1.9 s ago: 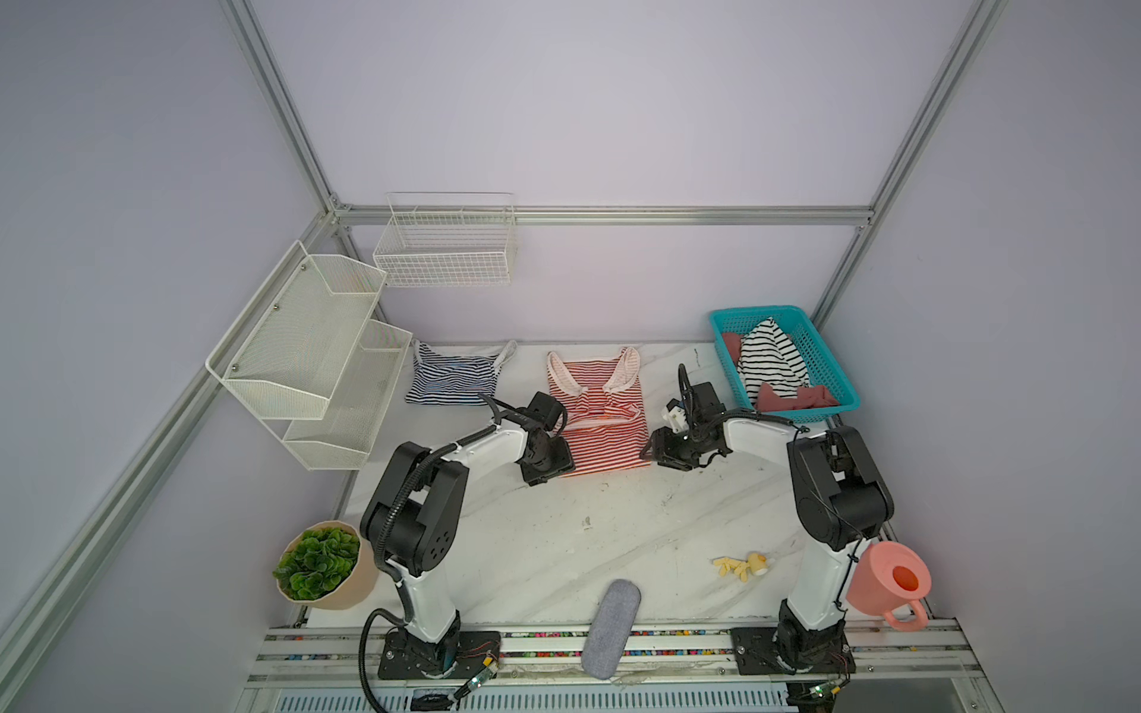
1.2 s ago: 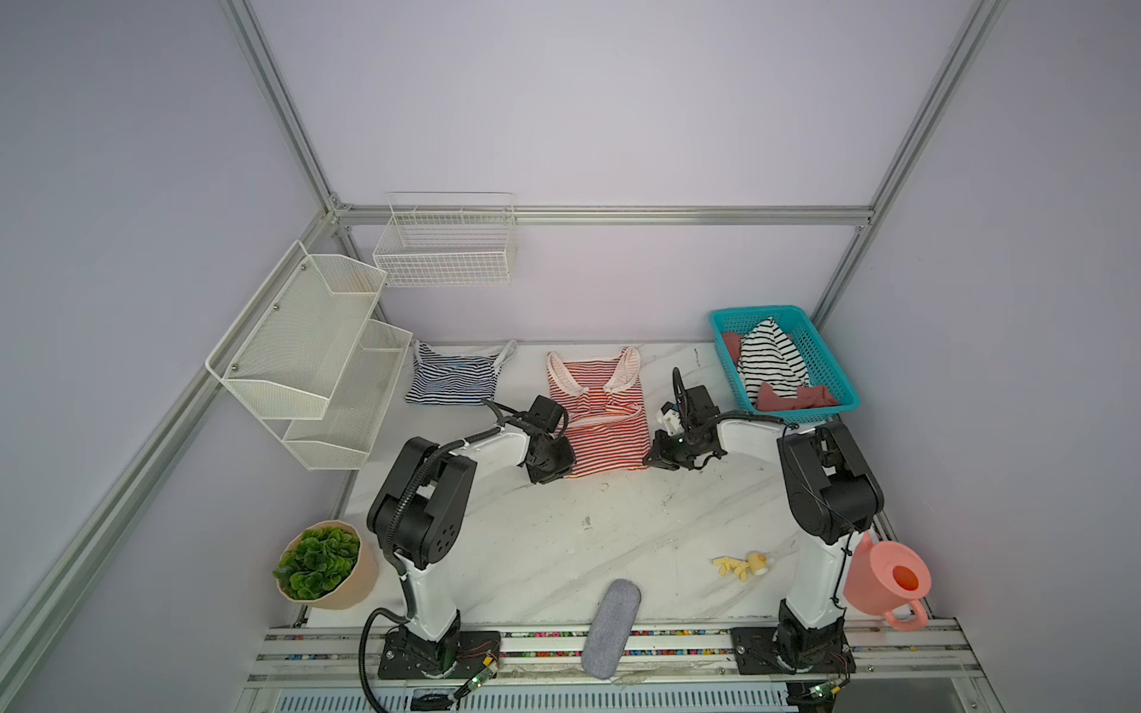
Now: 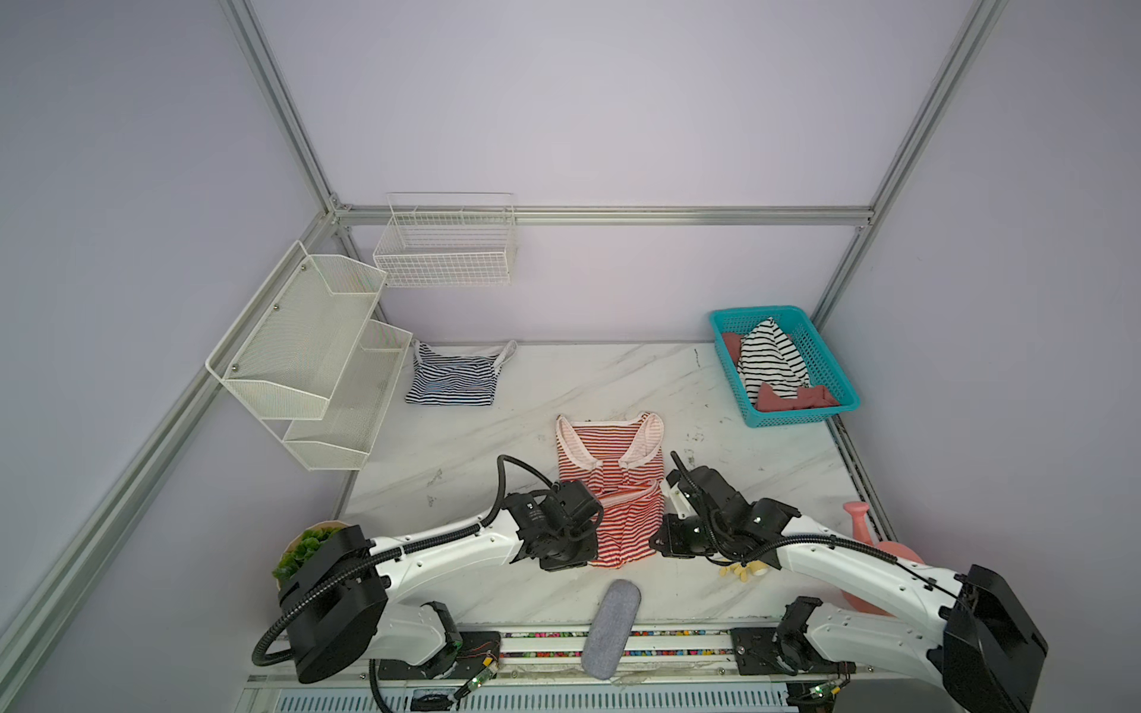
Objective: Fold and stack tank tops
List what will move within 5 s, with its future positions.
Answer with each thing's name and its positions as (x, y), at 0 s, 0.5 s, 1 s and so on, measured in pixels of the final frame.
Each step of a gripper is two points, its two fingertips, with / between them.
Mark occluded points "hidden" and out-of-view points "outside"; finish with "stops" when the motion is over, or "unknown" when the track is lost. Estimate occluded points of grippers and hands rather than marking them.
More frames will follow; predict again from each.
red and white striped tank top: (611, 488) (611, 478) (611, 468) (613, 459) (615, 452) (617, 444) (615, 437) (612, 429) stops
left gripper: (590, 563)/(595, 556) (585, 543)/(590, 536) (580, 513)/(585, 506) (576, 483)/(582, 477) (574, 456)/(581, 452) (572, 433)/(579, 430) (568, 426)/(575, 422) (561, 419)/(568, 415) (554, 412)/(563, 405) (544, 389)/(556, 376) (601, 419)/(610, 408)
right gripper: (654, 547)/(651, 540) (647, 527)/(643, 520) (644, 505)/(640, 498) (649, 482)/(645, 475) (658, 460)/(653, 454) (664, 439)/(658, 434) (656, 425)/(651, 419) (648, 413)/(644, 407) (640, 401)/(635, 394) (651, 380)/(642, 369) (620, 424)/(613, 414)

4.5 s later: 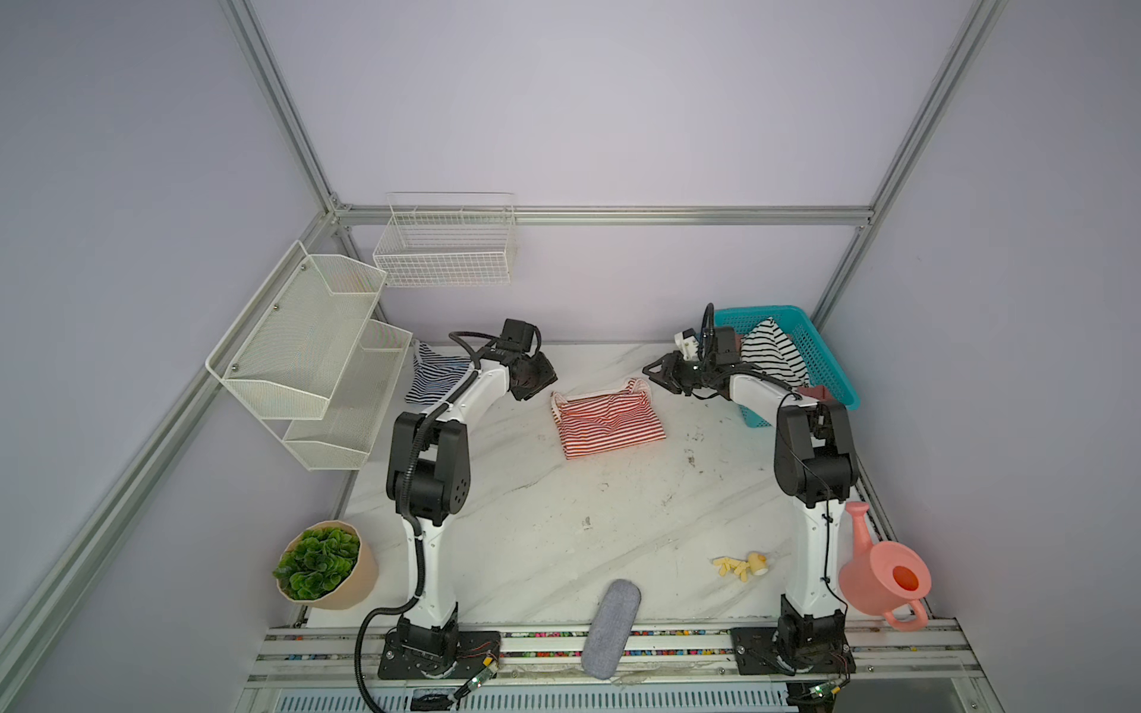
red and white striped tank top: (608, 422) (610, 422) (613, 432) (613, 435) (613, 435) (614, 435) (616, 433) (610, 432) (584, 420) (545, 395) (517, 383)
left gripper: (544, 389)/(556, 376) (601, 419)/(610, 408) (589, 432)/(599, 421) (576, 410)/(583, 396) (579, 430)/(584, 414) (586, 438)/(590, 422) (591, 433)/(597, 423) (580, 430)/(586, 424) (554, 414)/(561, 409) (525, 383)/(532, 380) (503, 369)/(510, 367)
right gripper: (651, 380)/(642, 369) (620, 424)/(613, 414) (622, 436)/(613, 426) (625, 412)/(616, 401) (647, 421)/(638, 411) (655, 430)/(646, 421) (638, 431)/(630, 424) (637, 432)/(629, 423) (647, 435)/(638, 424) stops

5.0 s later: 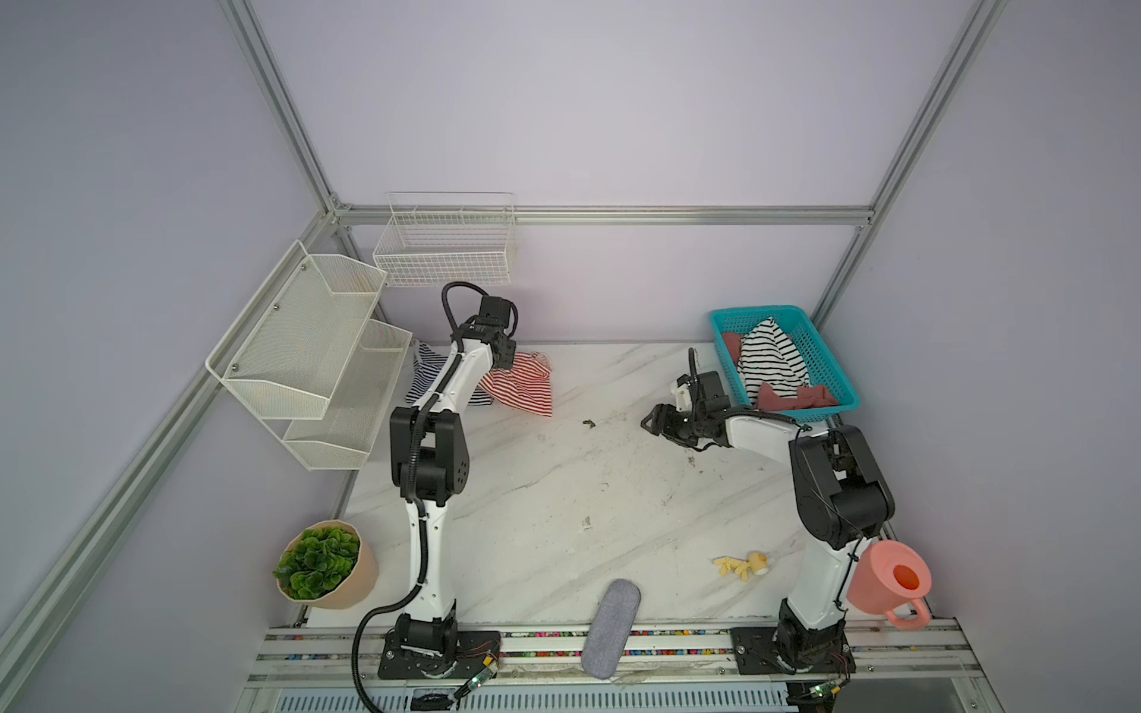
red and white striped tank top: (517, 383) (501, 378) (481, 373) (472, 375) (466, 381) (461, 384) stops
left gripper: (503, 369)/(510, 367) (490, 358)/(497, 356) (469, 355)/(476, 353) (460, 358)/(467, 356) (454, 369)/(461, 367) (451, 378)/(459, 376) (456, 382)/(466, 378) (458, 382)/(470, 379) (461, 379)/(474, 374) (471, 394)/(483, 386) (473, 390)/(484, 381)
right gripper: (651, 435)/(640, 424) (645, 440)/(635, 430) (644, 440)/(633, 430) (641, 440)/(631, 430) (635, 440)/(625, 429) (630, 438)/(619, 428) stops

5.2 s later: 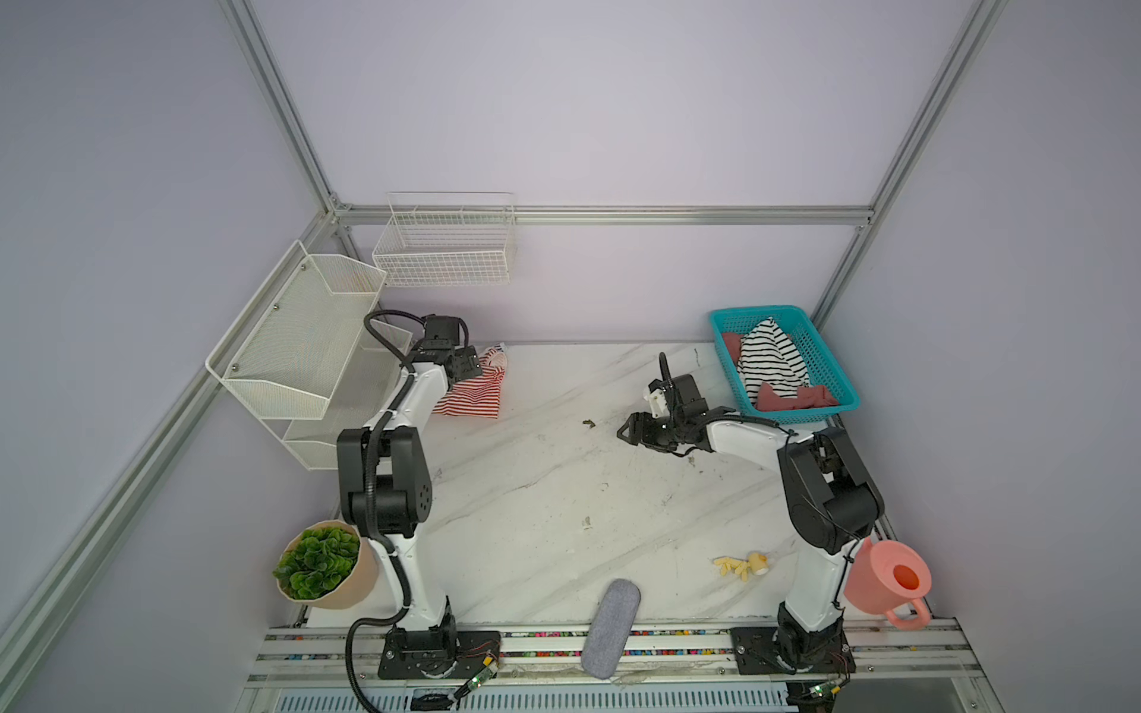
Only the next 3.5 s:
left gripper: (471, 380)/(481, 371) (488, 396)/(481, 360) (481, 481)/(476, 449) (483, 479)/(478, 448) stops
right gripper: (629, 446)/(617, 433) (647, 412)/(631, 389) (701, 433)/(699, 399) (703, 438)/(701, 404) (706, 443)/(703, 409) (711, 447)/(709, 413) (718, 449)/(718, 417) (718, 449)/(718, 417)

